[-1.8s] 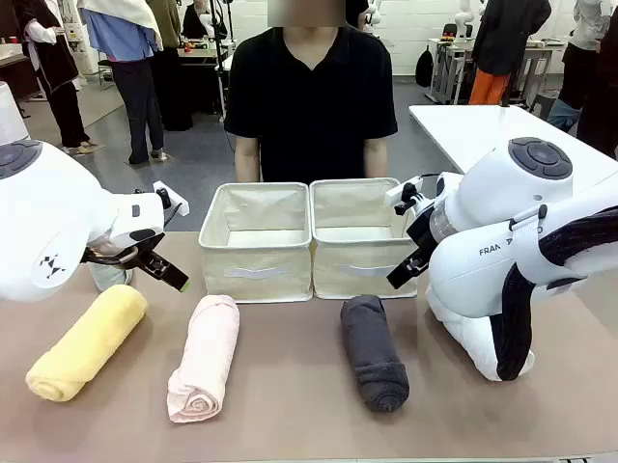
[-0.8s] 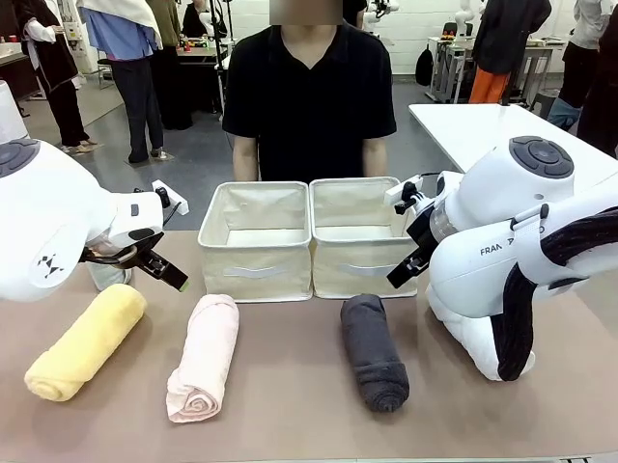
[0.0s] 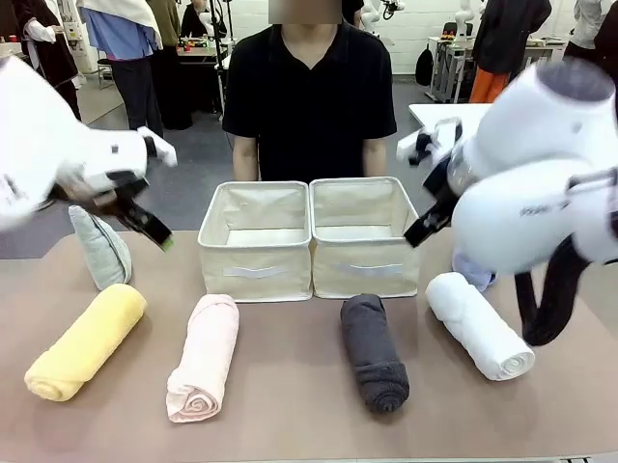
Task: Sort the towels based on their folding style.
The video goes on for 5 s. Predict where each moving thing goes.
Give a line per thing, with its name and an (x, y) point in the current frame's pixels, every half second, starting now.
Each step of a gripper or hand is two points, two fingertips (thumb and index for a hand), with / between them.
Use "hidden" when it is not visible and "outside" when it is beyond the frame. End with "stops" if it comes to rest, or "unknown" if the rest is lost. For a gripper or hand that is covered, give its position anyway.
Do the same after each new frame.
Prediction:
hand on the right: outside outside outside outside outside outside outside (323, 157)/(319, 162) (277, 200)/(283, 219) (206, 300)/(232, 339) (186, 331)/(230, 375)
robot's left gripper: (165, 241)/(133, 219) (130, 156)/(96, 131) (128, 172)/(95, 147) (83, 169)/(86, 147) outside outside outside outside outside outside outside
robot's right gripper: (449, 213)/(414, 238) (487, 121)/(441, 154) (484, 136)/(440, 168) (526, 107)/(494, 125) outside outside stops

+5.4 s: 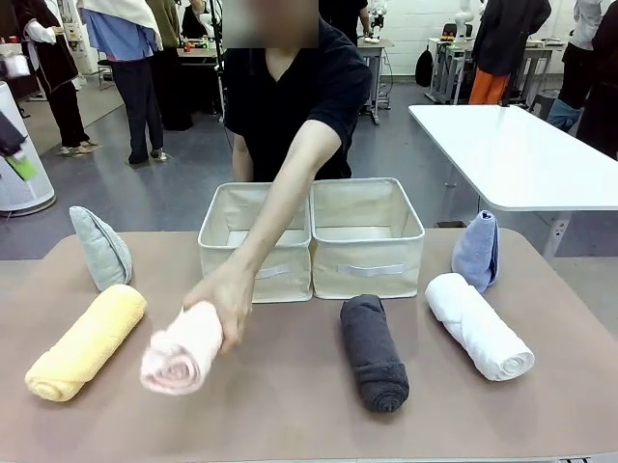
pink rolled towel: (189, 340) (264, 164) (305, 185) (347, 206) (356, 222) stops
mint green triangular folded towel: (102, 248) (102, 248) (102, 248) (102, 248) (102, 248) (102, 248) (104, 248) (105, 248) (90, 238) (47, 204) (15, 177)
hand on the right: (184, 307)/(225, 351) (281, 154)/(263, 197) (311, 172)/(296, 209) (342, 190)/(330, 222) (343, 212)/(337, 238) (337, 188)/(340, 208) outside outside outside outside (352, 136)/(346, 146)
robot's left gripper: (29, 180)/outside (50, 183)/(11, 193) (62, 180)/(16, 189) (103, 212)/(49, 218) (109, 233)/(57, 238) (111, 229)/(60, 235) (101, 235)/(89, 237) (100, 234)/(86, 237) (89, 232)/(81, 233) (7, 161)/outside outside

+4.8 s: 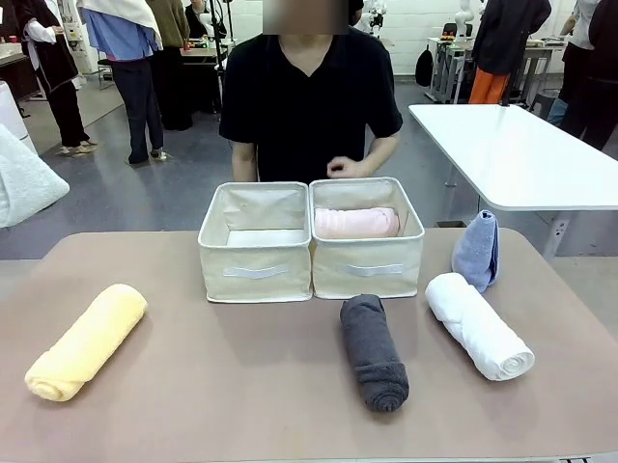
white rolled towel: (479, 325) (479, 325) (479, 325) (483, 309) (493, 268) (422, 191) (367, 176) (360, 218) (357, 236) stops
mint green triangular folded towel: (16, 177) (18, 173) (48, 147) (115, 127) (189, 151) (200, 161) (143, 167) (69, 176) (70, 177) (123, 172) (176, 167)
hand on the right: (333, 161)/(328, 172) (387, 173)/(400, 187) (437, 283)/(488, 295) (456, 318)/(516, 310) (464, 271)/(515, 250) (416, 187)/(429, 182) (372, 167)/(364, 180) (355, 208)/(351, 226) outside outside outside
robot's left gripper: outside outside outside (74, 75)/(71, 73) (160, 112)/(160, 110) (181, 133)/(182, 131) outside outside (30, 110)/(31, 106) (150, 120)/(150, 117) (153, 123)/(153, 120)

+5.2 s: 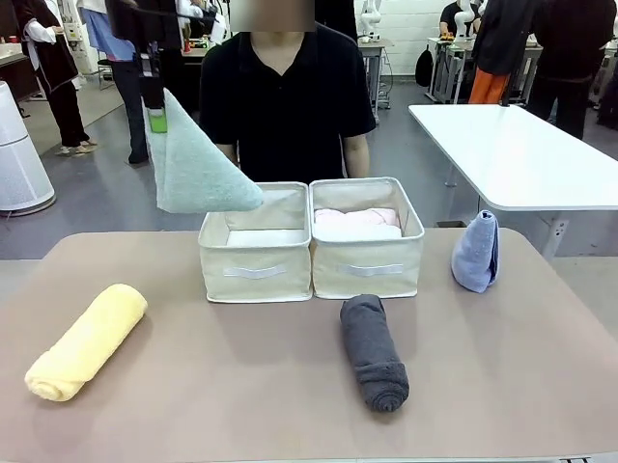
dark gray rolled towel: (374, 352) (374, 352) (374, 352) (374, 352) (374, 352) (374, 352) (374, 352) (374, 352) (374, 350) (373, 344) (373, 338)
mint green triangular folded towel: (197, 165) (229, 185) (249, 197) (257, 224) (253, 242) (251, 246) (247, 245) (242, 243) stops
hand on the left: outside outside outside outside outside outside outside (343, 162)/(350, 173) (356, 209)/(357, 231) (368, 256)/(355, 296) (380, 304)/(353, 362)
robot's left gripper: (159, 129)/(159, 126) (202, 154)/(203, 150) (227, 164)/(228, 160) (234, 197)/(236, 193) (229, 228)/(235, 215) (228, 229)/(238, 210) (227, 222)/(238, 202) (179, 167)/(188, 145) (53, 149)/(62, 130) (15, 142)/(21, 125) (17, 144)/(23, 127)

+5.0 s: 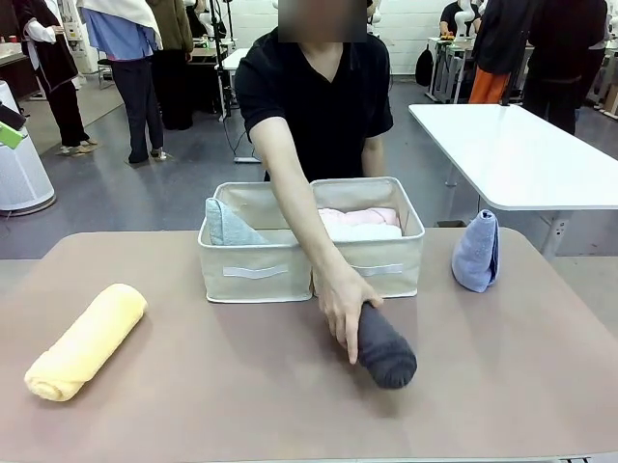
dark gray rolled towel: (373, 338) (344, 217) (353, 200) (365, 208) hidden hidden hidden hidden hidden hidden hidden
hand on the left: (380, 304)/(353, 362) (341, 193)/(333, 249) (348, 184)/(355, 220) (360, 216)/(365, 234) (349, 213)/(349, 224) (333, 165)/(346, 172) outside outside outside (189, 186)/(182, 196) (146, 243)/(114, 246)
robot's left gripper: (17, 144)/(23, 127) outside outside outside stops
robot's right gripper: outside outside outside outside outside outside (565, 146)/(522, 158) (563, 190)/(517, 202) (571, 183)/(525, 199) (552, 217)/(494, 221) (519, 231)/(469, 218)

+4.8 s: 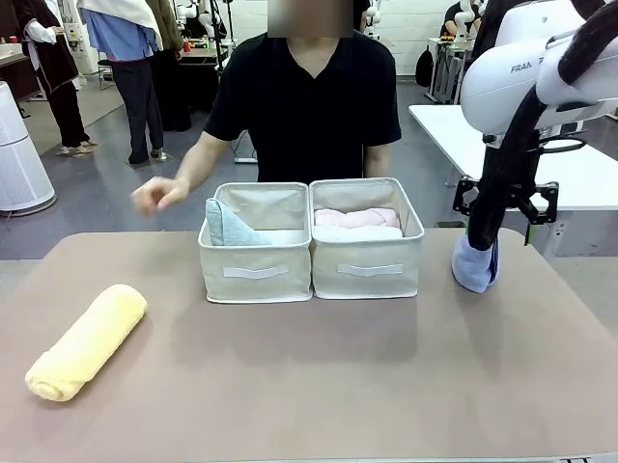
yellow rolled towel: (87, 342) (87, 342) (87, 344) (92, 336) (93, 265) (193, 213) (317, 166) (351, 187) (362, 226) stops
blue triangular folded towel: (477, 253) (477, 253) (477, 253) (477, 253) (478, 253) (491, 244) (508, 233) hidden hidden (616, 241) (510, 216)
hand on the left: (160, 206)/(138, 208) (124, 299)/(79, 303) (113, 346)/(54, 343) (117, 338)/(62, 333) (122, 258)/(74, 248) (210, 202)/(189, 203) (318, 153)/(330, 166) (354, 175)/(371, 193) (373, 216)/(386, 236) (370, 222)/(384, 237) (353, 188)/(367, 192)
robot's right gripper: (526, 240)/(472, 231) (516, 223)/(468, 209) (512, 237)/(465, 226) (497, 246)/(472, 241) (494, 247)/(476, 244) (508, 244)/(500, 244) (530, 211)/(521, 214) outside outside outside (548, 189)/(538, 191)

